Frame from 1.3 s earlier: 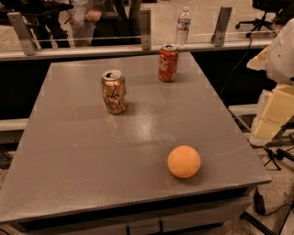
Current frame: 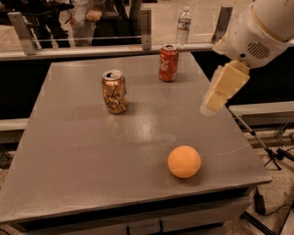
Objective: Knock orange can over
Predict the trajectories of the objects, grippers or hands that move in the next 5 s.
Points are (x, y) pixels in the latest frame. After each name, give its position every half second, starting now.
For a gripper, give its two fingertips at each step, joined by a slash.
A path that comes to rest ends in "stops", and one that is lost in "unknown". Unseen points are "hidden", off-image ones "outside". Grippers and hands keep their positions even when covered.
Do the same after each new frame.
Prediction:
orange LaCroix can: (114, 92) (114, 92) (114, 92) (114, 92) (114, 92) (114, 92) (114, 92) (114, 92) (116, 86) (120, 78) (124, 78)
robot gripper: (206, 113)/(206, 100) (172, 109)/(175, 94) (148, 106)/(153, 91) (129, 104)/(135, 90) (118, 104)/(125, 89) (112, 104)/(118, 88) (105, 103)/(112, 87) (105, 97)/(109, 87) (107, 90)/(109, 82) (110, 83)/(112, 75) (115, 84)/(117, 76)

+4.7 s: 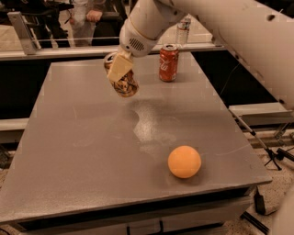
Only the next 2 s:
orange LaCroix can: (121, 75) (125, 80) (128, 89) (127, 95) (125, 99)
robot gripper: (112, 80)/(113, 73) (117, 86)/(118, 77) (121, 95)/(122, 85) (121, 101)/(121, 91) (120, 106)/(120, 95)

